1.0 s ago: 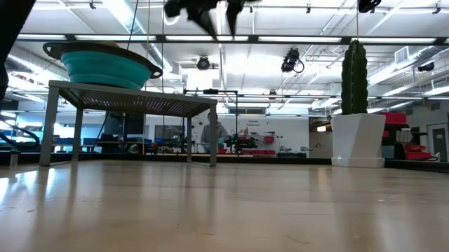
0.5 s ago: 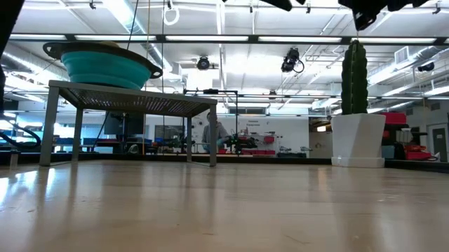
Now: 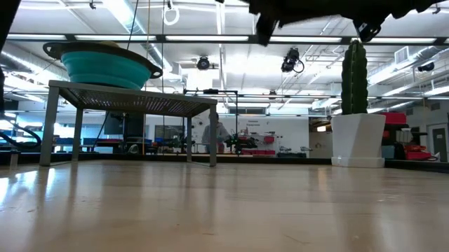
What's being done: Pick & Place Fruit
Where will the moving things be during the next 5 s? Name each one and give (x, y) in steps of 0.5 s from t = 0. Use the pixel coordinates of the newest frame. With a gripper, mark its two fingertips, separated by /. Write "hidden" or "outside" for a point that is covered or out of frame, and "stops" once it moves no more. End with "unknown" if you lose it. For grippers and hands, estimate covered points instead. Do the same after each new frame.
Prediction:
robot's left gripper: (357, 8)/(358, 7) outside outside (113, 5)/(113, 5) (122, 18)/(120, 16) stops
robot's right gripper: (345, 8)/(340, 16) (340, 9)/(336, 16) (329, 35)/(327, 40) (333, 22)/(330, 27) (331, 60)/(328, 65) (333, 71)/(330, 75) (333, 65)/(331, 68) (333, 72)/(330, 77) (332, 75)/(331, 78) stops

